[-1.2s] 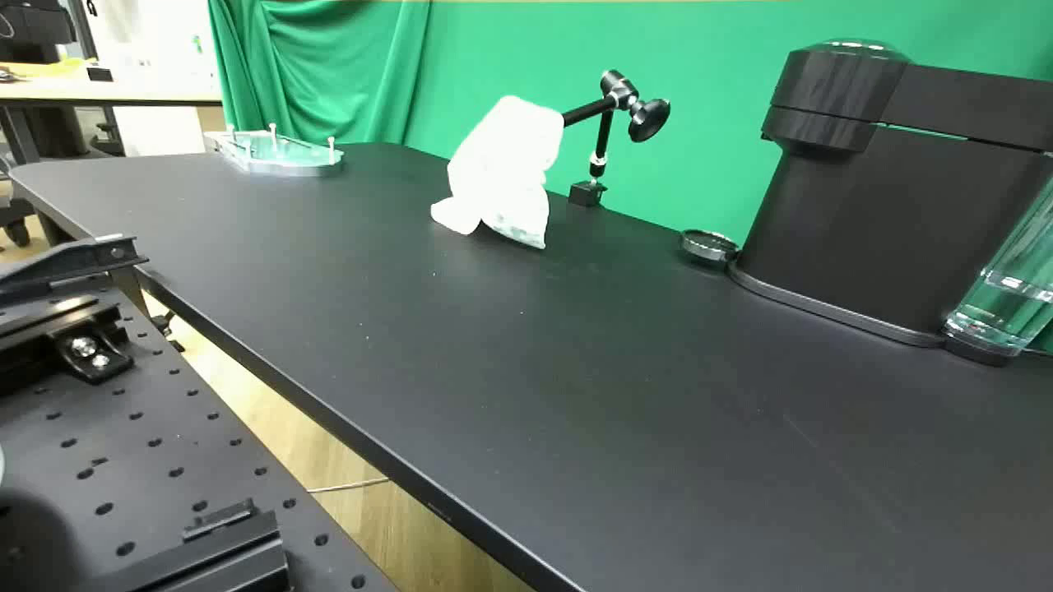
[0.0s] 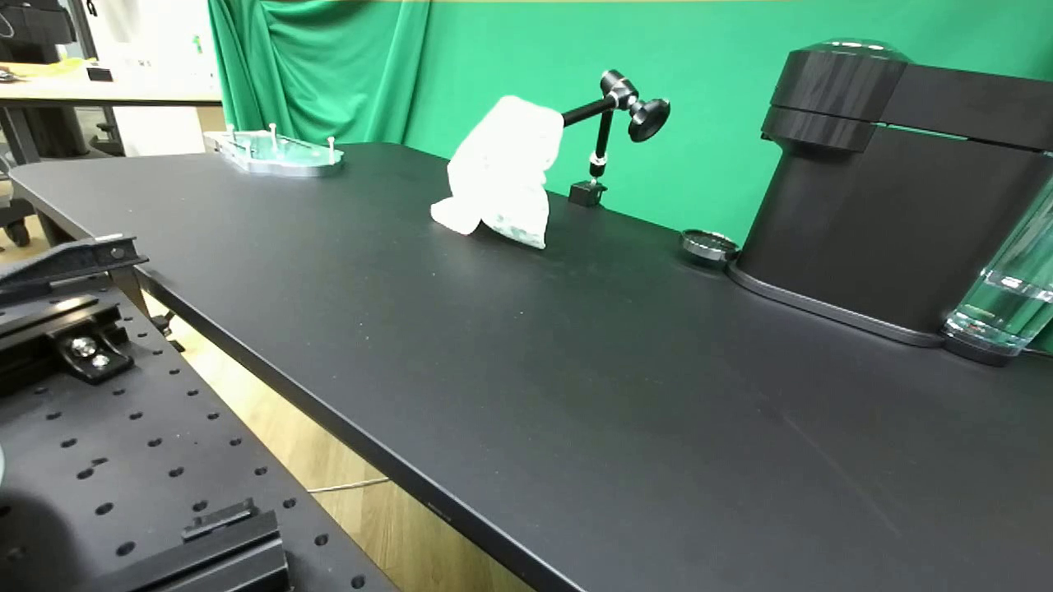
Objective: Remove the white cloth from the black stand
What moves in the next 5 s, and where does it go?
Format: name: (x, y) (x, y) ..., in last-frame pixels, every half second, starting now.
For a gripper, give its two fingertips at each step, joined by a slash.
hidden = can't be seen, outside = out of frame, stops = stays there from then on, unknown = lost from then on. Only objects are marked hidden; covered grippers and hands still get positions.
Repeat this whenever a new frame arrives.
white cloth: (502, 171) (502, 171) (502, 171) (502, 171) (502, 171) (502, 172) (494, 172) (463, 169) (433, 168) (419, 186) (413, 206)
black two-finger gripper: outside outside (502, 57)/(588, 40) (485, 93)/(564, 81) (487, 125)/(557, 114) (501, 138)/(546, 131) (501, 142)/(518, 140) (455, 128)/(467, 126) (413, 117)/(421, 117) (389, 128)/(417, 127) (359, 135)/(421, 135)

